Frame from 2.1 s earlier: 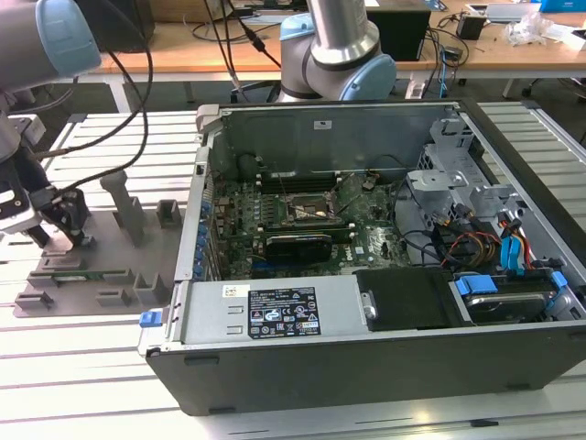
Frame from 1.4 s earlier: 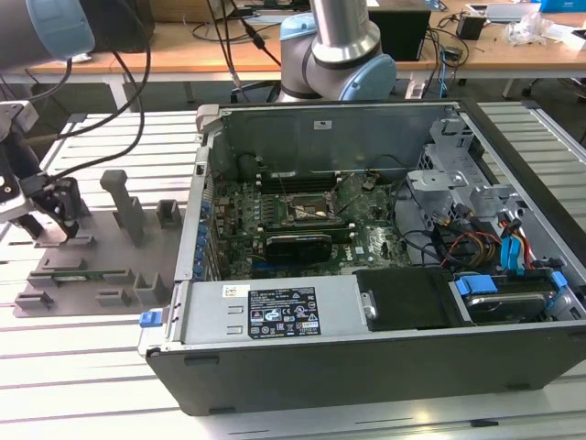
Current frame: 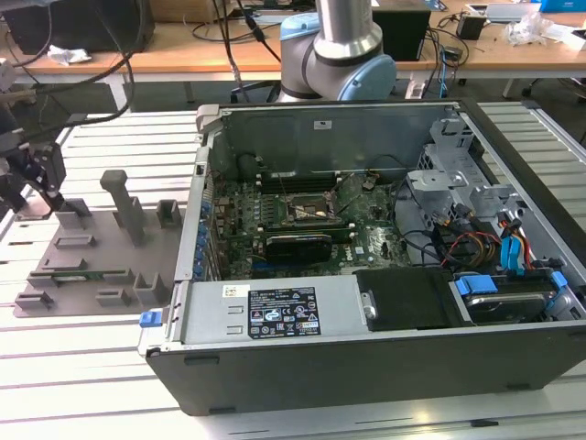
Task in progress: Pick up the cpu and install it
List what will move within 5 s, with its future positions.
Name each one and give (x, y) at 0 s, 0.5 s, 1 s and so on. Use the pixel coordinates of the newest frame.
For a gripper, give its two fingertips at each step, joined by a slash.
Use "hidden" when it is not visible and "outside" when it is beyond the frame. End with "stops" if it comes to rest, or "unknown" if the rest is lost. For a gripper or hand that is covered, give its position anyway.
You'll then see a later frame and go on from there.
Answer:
square silver CPU: (34, 208) (28, 198) (22, 187) (16, 175) hidden hidden hidden hidden hidden hidden hidden
gripper: (56, 217)/(24, 219) (50, 206)/(16, 208) (44, 195)/(10, 197) (38, 182)/(2, 184) (30, 168)/outside (21, 151)/outside (12, 134)/outside (8, 127)/outside (9, 127)/outside (19, 127)/outside (32, 126)/outside

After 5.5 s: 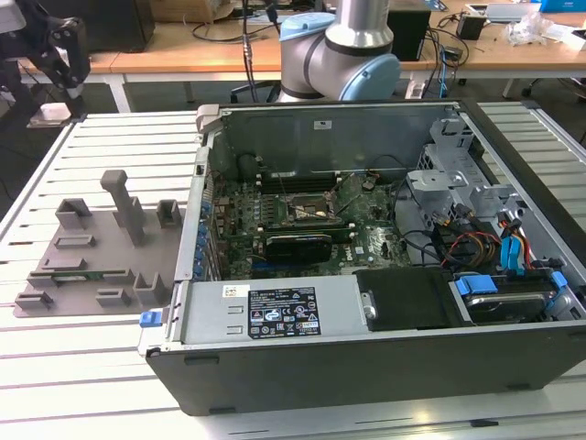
square silver CPU: (50, 115) (70, 114) (89, 113) (106, 113) (121, 112) (135, 111) (149, 111) (163, 110) (177, 110) (193, 109) (207, 109)
gripper: (75, 124)/(36, 126) (97, 124)/(58, 125) (114, 123)/(76, 125) (130, 122)/(92, 124) (144, 122)/(106, 123) (157, 121)/(119, 123) (171, 120)/(133, 122) (186, 120)/(149, 122) (200, 119)/(163, 121) (215, 118)/(178, 120) (229, 118)/(191, 120)

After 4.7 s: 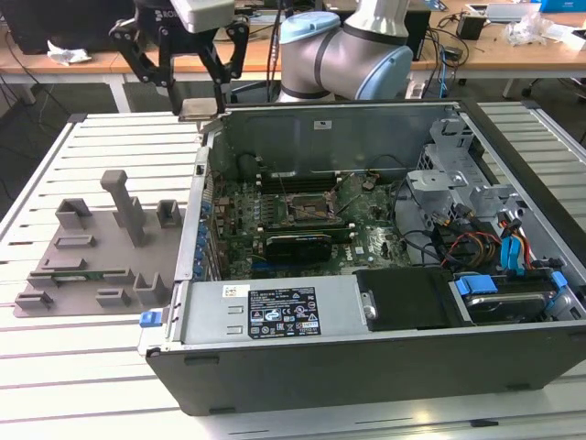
square silver CPU: (199, 109) (213, 108) (226, 108) (233, 111) (240, 116) (251, 121) (262, 126) (273, 131) (284, 136) (294, 141) (301, 146)
gripper: (220, 118)/(182, 120) (233, 118)/(196, 120) (247, 117)/(210, 119) (249, 118)/(212, 120) (259, 125)/(223, 126) (272, 131)/(236, 133) (284, 135)/(249, 137) (293, 138)/(258, 140) (306, 144)/(272, 146) (311, 148)/(278, 150) (320, 153)/(288, 154)

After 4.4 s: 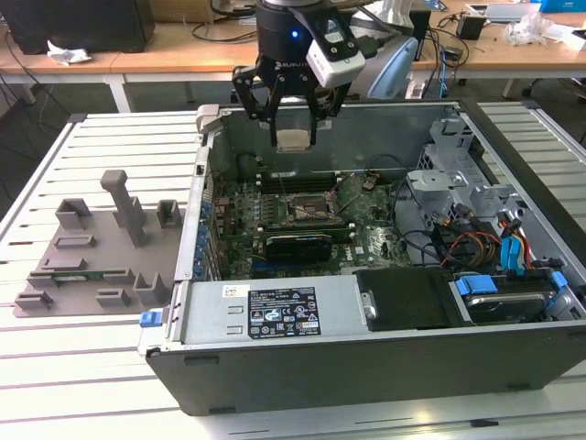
square silver CPU: (293, 140) (300, 145) (307, 149) (311, 154) (311, 158) (311, 162) (310, 166) (309, 170) (308, 173) (307, 177) (307, 180)
gripper: (310, 147)/(277, 149) (319, 152)/(287, 154) (325, 155)/(293, 157) (327, 160)/(296, 161) (326, 164)/(296, 165) (325, 168)/(296, 170) (325, 172)/(296, 174) (323, 176)/(295, 177) (321, 177)/(293, 178) (320, 181)/(292, 183) (320, 185)/(292, 186)

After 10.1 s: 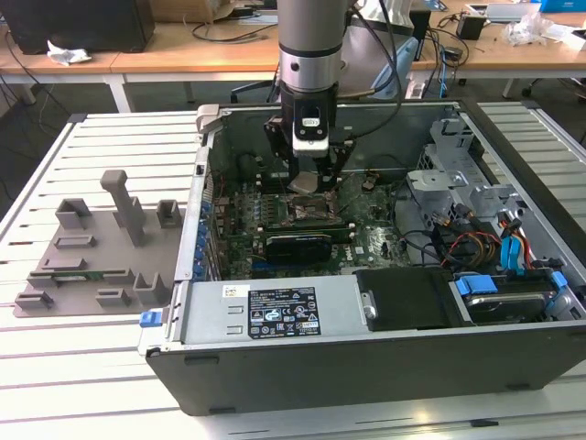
gripper: (320, 193)/(296, 183) (319, 194)/(297, 183) (319, 195)/(298, 182) (318, 196)/(299, 182) (317, 197)/(300, 182) (316, 198)/(301, 181) (315, 198)/(303, 181) (313, 199)/(304, 182) (311, 201)/(306, 183) (310, 206)/(306, 187) (311, 210)/(307, 191)

